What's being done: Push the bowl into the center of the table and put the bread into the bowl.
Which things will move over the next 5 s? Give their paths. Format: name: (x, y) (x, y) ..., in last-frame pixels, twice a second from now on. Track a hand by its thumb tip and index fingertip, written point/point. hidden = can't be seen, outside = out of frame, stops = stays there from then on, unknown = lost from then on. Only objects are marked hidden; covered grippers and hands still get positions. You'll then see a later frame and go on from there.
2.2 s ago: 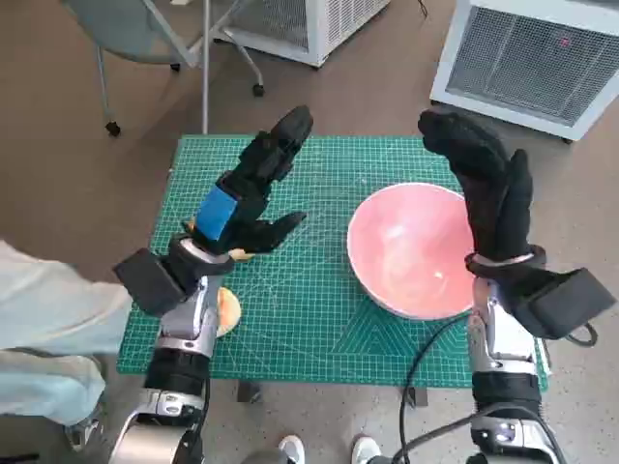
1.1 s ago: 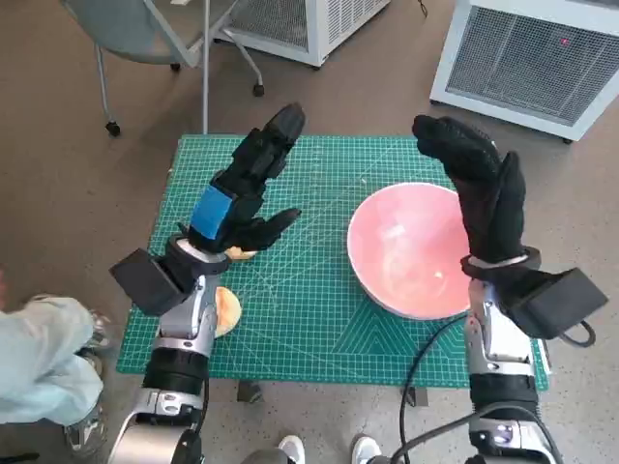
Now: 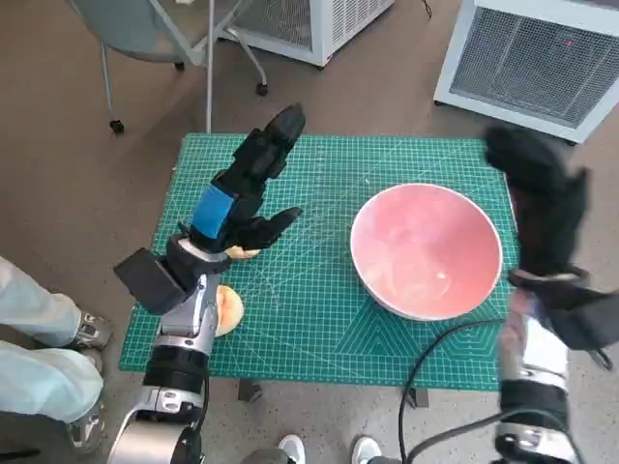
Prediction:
pink bowl: (423, 251) (423, 251) (423, 251) (415, 249) (401, 244) (387, 240) (374, 238) (361, 237) (356, 237) stops
left: (300, 210)/(299, 106) (300, 210)/(299, 107) (300, 210)/(299, 108) (296, 211)/(295, 110) (290, 212)/(287, 112) (284, 214)/(280, 114) (279, 215)/(274, 115) (275, 215)/(268, 116) (273, 217)/(265, 118) (276, 218)/(267, 119) (283, 218)/(276, 117)
right: (583, 171)/(494, 131) (614, 201)/(541, 162) (605, 218)/(552, 189) (580, 214)/(534, 192) (550, 201)/(506, 183) (521, 189)/(478, 175) (499, 180)/(456, 169) (482, 173)/(440, 165) (489, 165)/(447, 157) (521, 146)/(472, 125) (534, 155)/(465, 119)

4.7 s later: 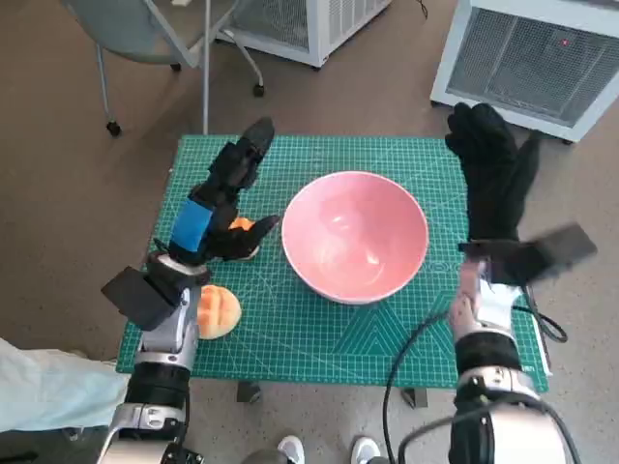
left: (278, 218)/(269, 120) (287, 217)/(280, 116) (286, 224)/(285, 121) (278, 235)/(286, 132) (270, 247)/(287, 144) (212, 232)/(226, 139) (219, 253)/(239, 176) (221, 258)/(246, 189) (227, 258)/(253, 201) (230, 257)/(257, 213) (231, 249)/(261, 214)
right: (536, 134)/(482, 106) (532, 170)/(453, 128) (526, 182)/(437, 137) (518, 180)/(429, 137) (509, 177)/(421, 138) (503, 179)/(416, 140) (498, 181)/(413, 144) (499, 182)/(413, 143) (501, 183)/(414, 143) (502, 186)/(414, 145) (503, 188)/(415, 147)

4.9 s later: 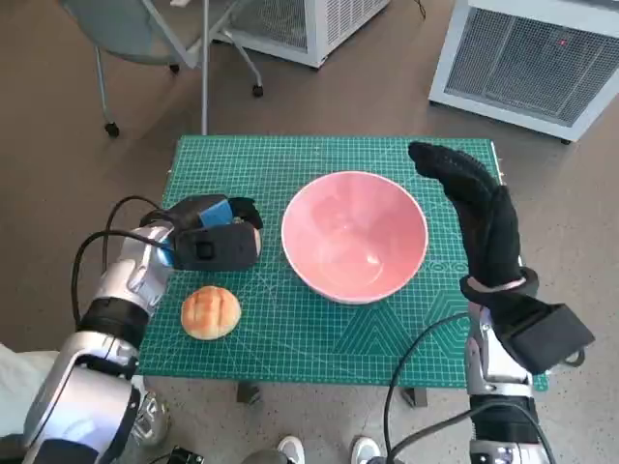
long ridged bread: (223, 237) (226, 197) (263, 188) (310, 217) (340, 239) (353, 246) (367, 248) (362, 254) (357, 260) (351, 262) (351, 262)
left: (232, 256)/(260, 223) (228, 222)/(263, 179) (262, 216)/(305, 168) (303, 238)/(350, 203) (327, 257)/(380, 228) (325, 264)/(386, 219) (300, 266)/(365, 197) (247, 278)/(303, 198) (193, 289)/(242, 198) (195, 311)/(246, 234) (199, 328)/(253, 262)
right: (502, 188)/(415, 147) (506, 188)/(417, 146) (507, 189)/(417, 149) (512, 191)/(420, 150) (517, 193)/(424, 150) (519, 195)/(426, 151) (518, 196)/(426, 152) (514, 195)/(423, 152) stops

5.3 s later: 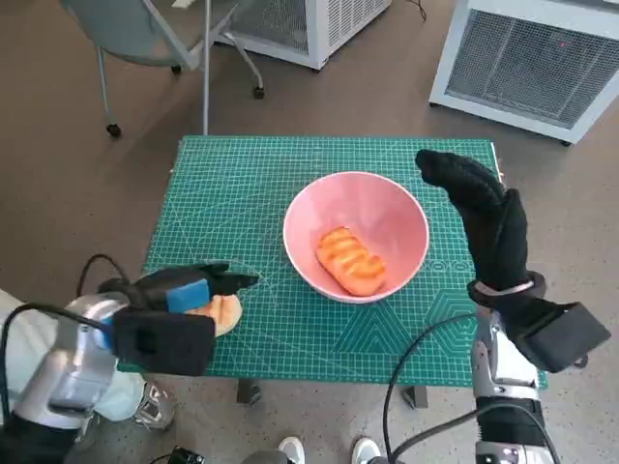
round bread bun: (212, 311) (212, 311) (202, 291) (203, 231) (282, 196) (369, 196) (372, 216) (373, 229) (370, 231) stops
left: (201, 338)/(257, 279) (209, 333)/(252, 296) (198, 315)/(237, 283) (212, 257)/(237, 220) (289, 224)/(316, 186) (371, 221)/(406, 190) (370, 244)/(410, 211) (362, 253)/(410, 195) (349, 243)/(389, 153) (339, 223)/(357, 106) (334, 210)/(332, 91)
right: (513, 191)/(423, 155) (513, 192)/(423, 156) (512, 192)/(423, 156) (510, 188)/(421, 153) (509, 186)/(420, 151) (517, 188)/(425, 148) (526, 193)/(433, 150) (532, 193)/(438, 148) (533, 191)/(438, 145) (532, 189)/(437, 142) (532, 180)/(434, 134)

